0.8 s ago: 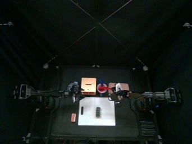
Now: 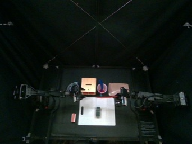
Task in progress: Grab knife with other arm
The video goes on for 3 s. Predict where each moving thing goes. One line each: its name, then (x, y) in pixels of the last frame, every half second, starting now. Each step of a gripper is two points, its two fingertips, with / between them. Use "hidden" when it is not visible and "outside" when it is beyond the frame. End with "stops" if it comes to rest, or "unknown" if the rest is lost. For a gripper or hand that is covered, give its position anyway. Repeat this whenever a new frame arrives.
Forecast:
red plastic knife: (107, 97) (104, 97) (102, 98) (101, 99) (101, 104) (100, 109) (100, 109)
robot's left gripper: (85, 91)/(86, 98) (88, 93)/(88, 101) (94, 95)/(94, 103) (94, 97)/(94, 102) (93, 107)/(92, 110) stops
robot's right gripper: (113, 98)/(113, 96) (111, 98)/(111, 97) (108, 99)/(108, 98) (108, 100)/(108, 99) (107, 109)/(107, 108) (107, 111)/(107, 110) (107, 110)/(107, 110)

